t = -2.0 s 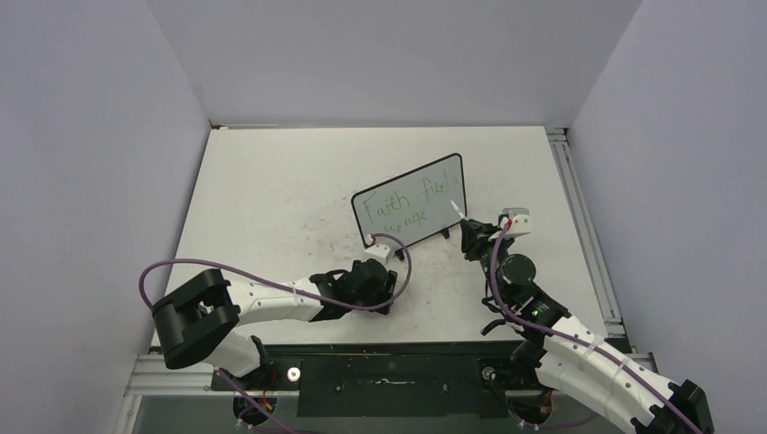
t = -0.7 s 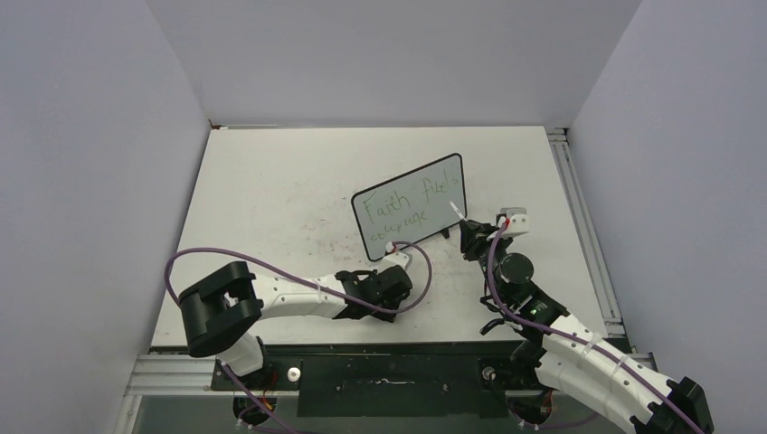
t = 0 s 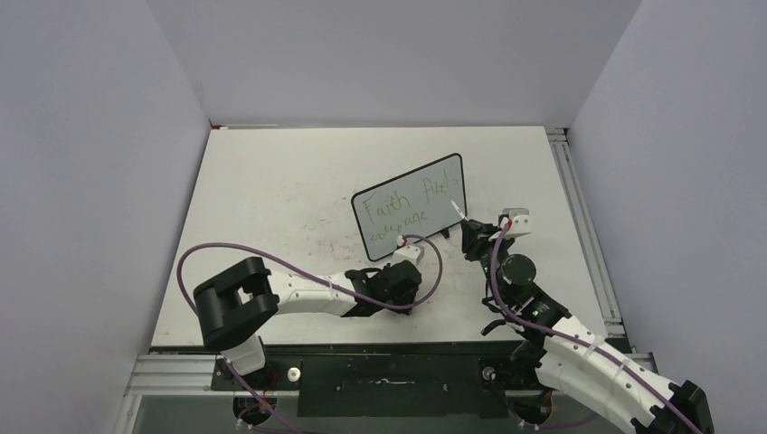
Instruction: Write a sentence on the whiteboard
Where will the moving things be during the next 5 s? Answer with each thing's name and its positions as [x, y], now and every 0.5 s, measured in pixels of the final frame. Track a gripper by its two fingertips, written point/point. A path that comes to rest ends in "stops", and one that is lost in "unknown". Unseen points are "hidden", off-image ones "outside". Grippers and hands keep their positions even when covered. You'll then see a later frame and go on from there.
white marker: [464, 218] [465, 217] [466, 216] [467, 217] [467, 217] [467, 217] [466, 217] [466, 218] [462, 214] [434, 223] [404, 238]
robot's left gripper: [403, 297]/[413, 301] [381, 276]/[397, 284] [388, 283]/[399, 296] [398, 287]/[405, 301] [394, 289]/[402, 302] [388, 291]/[396, 303] [393, 290]/[402, 301] [395, 293]/[396, 294] [390, 267]/[392, 269] [354, 259]/[356, 261] [364, 271]/[365, 274]
robot's right gripper: [464, 220]/[469, 220] [466, 219]/[471, 219] [467, 219]/[473, 219] [468, 219]/[473, 219] [468, 219]/[473, 219] [467, 220]/[472, 219] [467, 220]/[472, 219] [467, 220]/[472, 219] [464, 219]/[469, 219] [453, 204]/[456, 202] [416, 234]/[416, 232]

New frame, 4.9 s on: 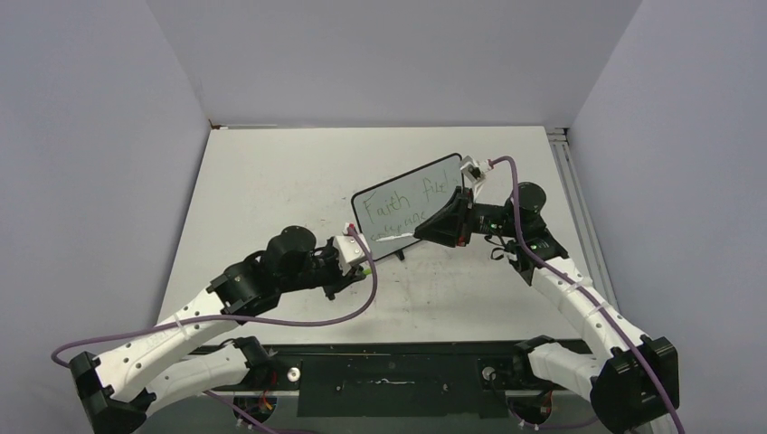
white marker: [404, 236] [401, 250] [399, 257] [397, 259] [397, 259] [395, 261] [394, 262] [391, 267] [386, 273] [381, 277] [377, 281]
green marker cap: [364, 271] [367, 271] [368, 271] [368, 271] [368, 271] [369, 273] [369, 274] [369, 279] [367, 285] [363, 290] [359, 294]
robot's left gripper: [364, 271]/[365, 273] [362, 270]/[363, 273] [363, 271]/[364, 274] [363, 271]/[364, 274] [362, 271]/[364, 274] [364, 272]/[365, 275] [364, 274]/[365, 277] [366, 279]/[367, 282] [363, 284]/[364, 287] [360, 289]/[361, 292] [358, 293]/[359, 295]
robot's right gripper: [416, 233]/[416, 230] [413, 247]/[413, 245] [412, 252]/[412, 249] [411, 253]/[410, 250] [410, 254]/[410, 252] [409, 255]/[408, 252] [406, 258]/[405, 256] [398, 264]/[398, 261] [390, 267]/[390, 264] [385, 271]/[384, 268] [381, 275]/[380, 272]

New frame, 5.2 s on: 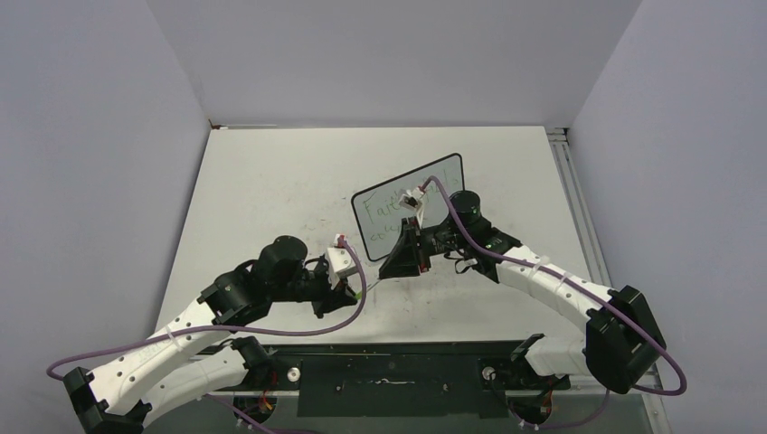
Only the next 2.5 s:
white marker: [376, 282] [387, 273] [398, 264] [415, 262] [424, 267] [423, 271]
green marker cap: [358, 295] [369, 285] [380, 275] [394, 266] [402, 263] [403, 264]
robot's left gripper: [356, 295]/[357, 297] [355, 299]/[356, 302] [350, 247]/[365, 271] [287, 213]/[322, 220] [266, 213]/[304, 214] [238, 212]/[277, 207]
robot's right gripper: [379, 276]/[379, 274] [377, 281]/[376, 278] [395, 257]/[397, 255] [414, 260]/[418, 259] [427, 261]/[446, 258] [448, 228]/[483, 229]

